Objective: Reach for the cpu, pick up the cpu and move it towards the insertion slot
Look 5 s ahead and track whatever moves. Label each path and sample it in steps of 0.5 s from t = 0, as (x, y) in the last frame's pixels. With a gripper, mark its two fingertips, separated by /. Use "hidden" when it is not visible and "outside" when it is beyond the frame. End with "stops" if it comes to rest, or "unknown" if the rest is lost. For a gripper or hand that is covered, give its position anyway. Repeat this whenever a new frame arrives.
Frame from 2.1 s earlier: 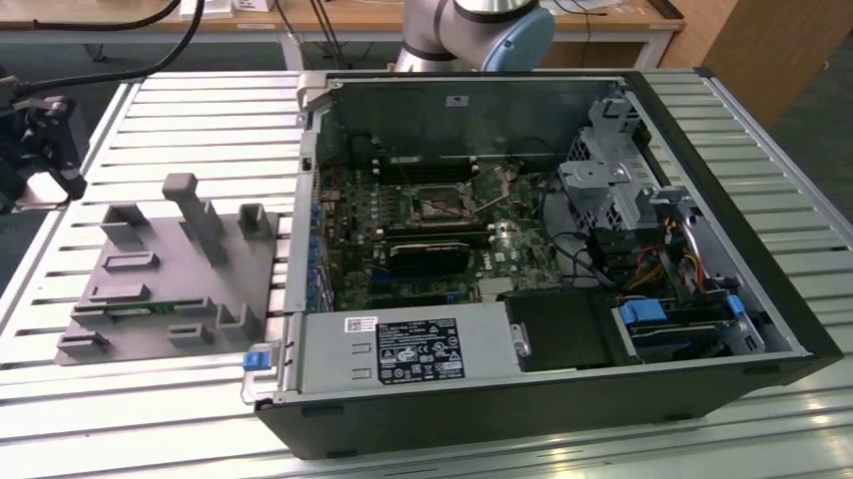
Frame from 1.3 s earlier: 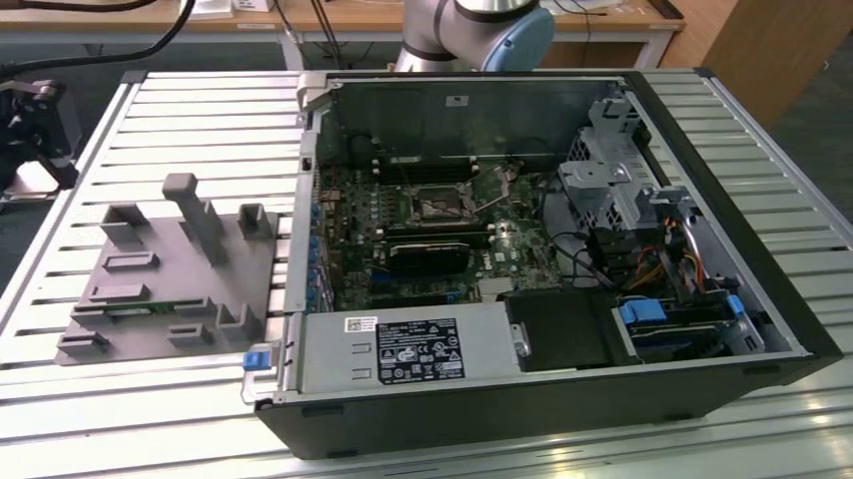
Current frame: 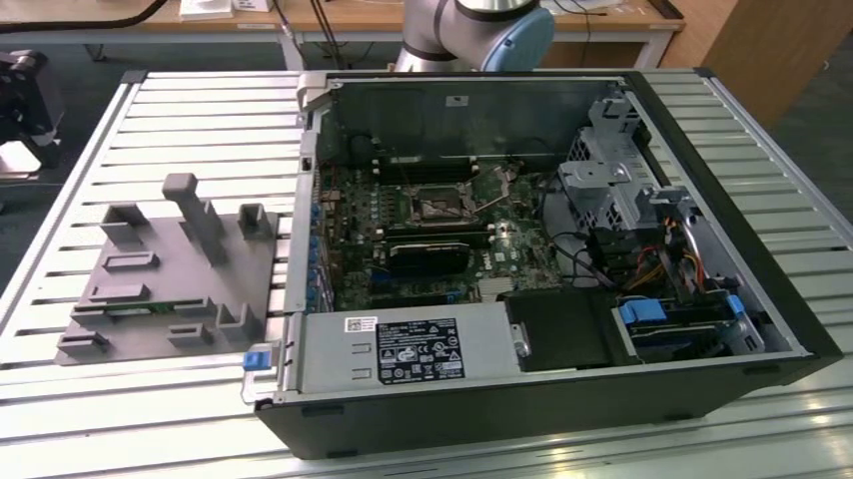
square silver CPU: (12, 161) (6, 151) (7, 146) (13, 142) (24, 142) (34, 142) (45, 141) (54, 141) (63, 141) (70, 140) (77, 140)
gripper: (52, 162)/outside (44, 153)/outside (39, 145)/outside (53, 144)/outside (63, 144)/(6, 145) (73, 144)/(17, 145) (85, 143)/(29, 145) (94, 143)/(38, 144) (101, 143)/(45, 144) (109, 143)/(54, 144) (116, 142)/(61, 144)

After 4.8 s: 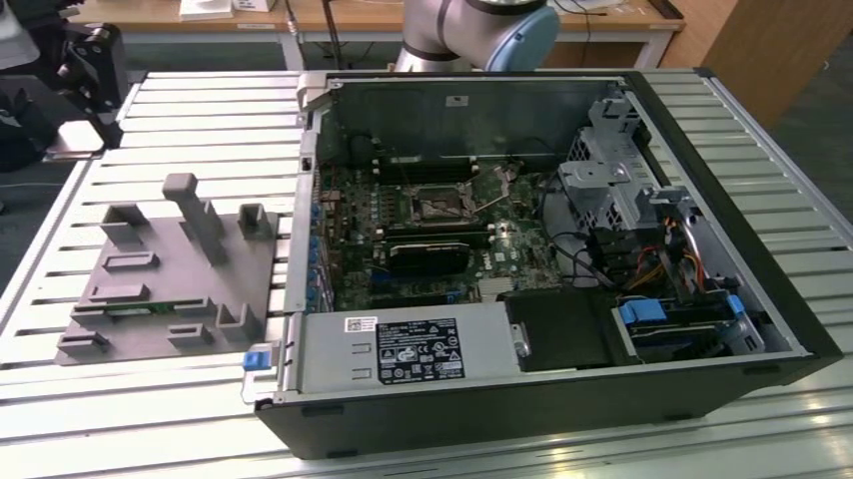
square silver CPU: (75, 140) (81, 140) (89, 139) (96, 138) (103, 138) (109, 138) (114, 138) (120, 138) (127, 138) (134, 138) (142, 137)
gripper: (113, 142)/(58, 144) (120, 142)/(65, 144) (126, 142)/(72, 143) (132, 142)/(78, 143) (138, 142)/(84, 143) (144, 141)/(90, 143) (151, 141)/(97, 143) (157, 141)/(102, 143) (162, 141)/(109, 142) (169, 141)/(115, 142) (176, 140)/(123, 142)

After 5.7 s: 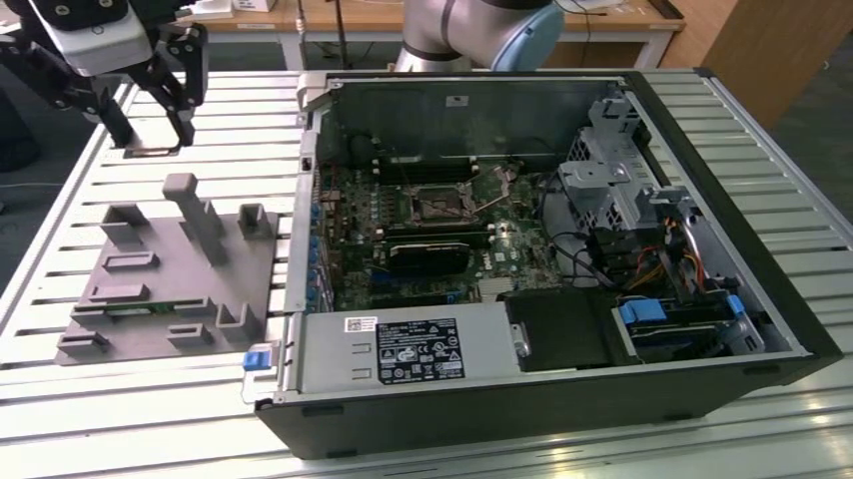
square silver CPU: (152, 137) (158, 137) (164, 137) (171, 136) (178, 136) (185, 136) (192, 136) (200, 136) (206, 135) (214, 134) (220, 134)
gripper: (185, 140)/(132, 141) (192, 139)/(139, 141) (199, 139)/(146, 140) (207, 139)/(154, 140) (213, 139)/(161, 140) (218, 138)/(166, 140) (223, 138)/(171, 140) (231, 138)/(179, 139) (239, 138)/(187, 139) (246, 138)/(194, 139) (252, 137)/(200, 139)

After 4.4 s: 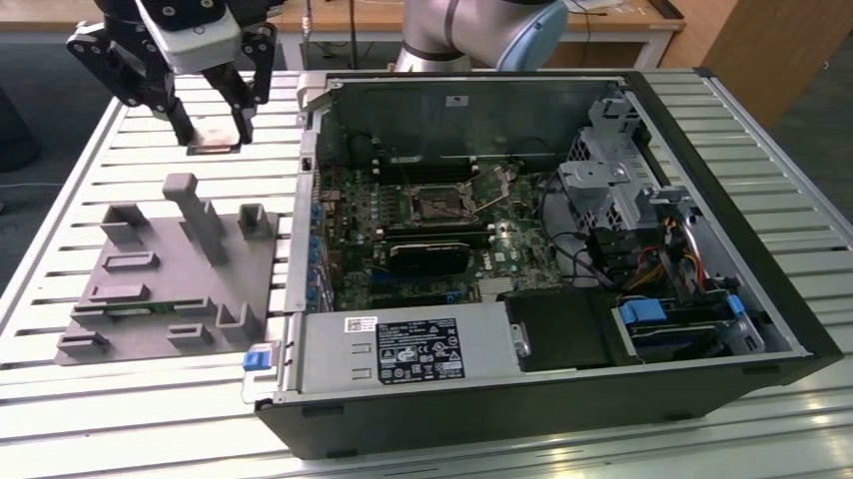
square silver CPU: (213, 134) (219, 134) (225, 134) (231, 134) (237, 134) (243, 133) (249, 133) (257, 133) (265, 133) (272, 133) (279, 132)
gripper: (245, 138)/(193, 139) (251, 137)/(199, 139) (256, 137)/(205, 138) (262, 137)/(211, 138) (267, 137)/(216, 138) (273, 137)/(222, 138) (280, 137)/(229, 138) (288, 136)/(238, 137) (295, 136)/(245, 137) (301, 136)/(250, 137) (307, 136)/(258, 137)

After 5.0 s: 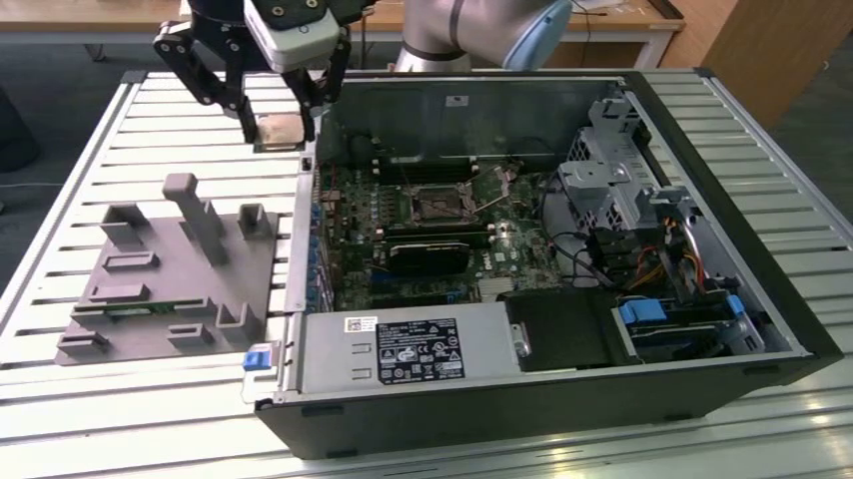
square silver CPU: (279, 132) (285, 132) (292, 132) (298, 132) (304, 132) (310, 132) (315, 132) (321, 131) (328, 130) (334, 130) (341, 130)
gripper: (307, 136)/(258, 137) (315, 136)/(265, 137) (321, 135)/(271, 137) (326, 135)/(277, 136) (332, 135)/(282, 136) (338, 135)/(289, 136) (344, 135)/(295, 136) (348, 134)/(300, 136) (354, 134)/(305, 136) (360, 134)/(312, 135) (367, 134)/(319, 135)

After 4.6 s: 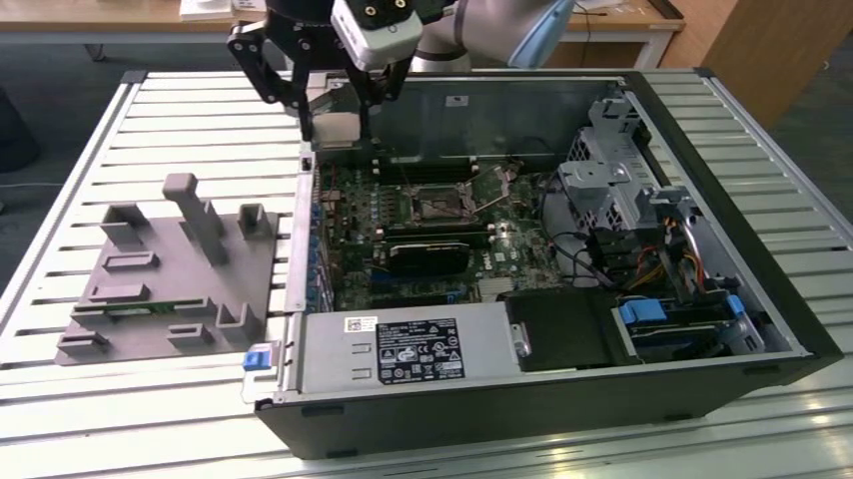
square silver CPU: (336, 130) (342, 130) (349, 129) (356, 129) (362, 128) (368, 124) (374, 118) (381, 112) (392, 105) (408, 100) (423, 95)
gripper: (362, 134)/(313, 135) (368, 134)/(320, 135) (375, 134)/(327, 135) (382, 134)/(334, 135) (388, 132)/(341, 133) (393, 128)/(346, 129) (398, 122)/(351, 123) (404, 115)/(359, 116) (415, 109)/(371, 110) (429, 104)/(386, 104) (444, 100)/(401, 100)

